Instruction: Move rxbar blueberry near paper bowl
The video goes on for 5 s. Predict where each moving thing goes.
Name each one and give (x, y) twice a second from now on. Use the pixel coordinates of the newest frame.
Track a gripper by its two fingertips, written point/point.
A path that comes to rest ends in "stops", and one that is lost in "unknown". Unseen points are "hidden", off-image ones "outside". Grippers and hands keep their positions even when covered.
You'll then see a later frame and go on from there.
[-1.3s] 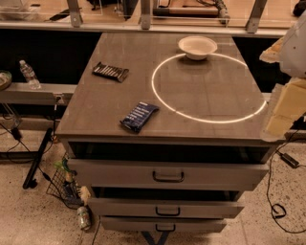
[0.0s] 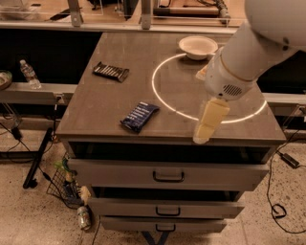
blue rxbar blueberry snack bar: (139, 117) (139, 117) (139, 117) (139, 117) (139, 117) (138, 115) (147, 112) (160, 89) (163, 82) (182, 66) (201, 49)
robot gripper with yellow fingers: (199, 141)/(198, 76) (171, 141)/(174, 81) (154, 142)/(159, 87) (144, 142)/(150, 93) (138, 137)/(142, 101) (139, 126)/(140, 108) (146, 116)/(146, 107) (160, 94)/(161, 85) (163, 88)/(163, 78) (182, 71)/(182, 61) (203, 53)/(202, 45)

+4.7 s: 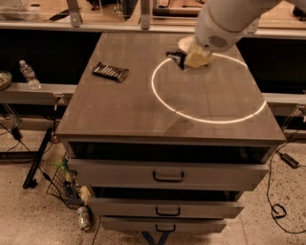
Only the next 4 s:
blue rxbar blueberry snack bar: (188, 61) (205, 48) (219, 44) (227, 51) (229, 59) (223, 64) (217, 69) stops
robot gripper with yellow fingers: (188, 65)/(188, 56) (207, 52)/(206, 44) (220, 48)/(220, 41) (228, 55)/(227, 48) (229, 63)/(228, 56) (221, 68)/(222, 58) (214, 74)/(215, 60) (218, 73)/(221, 46) (234, 55)/(238, 23)

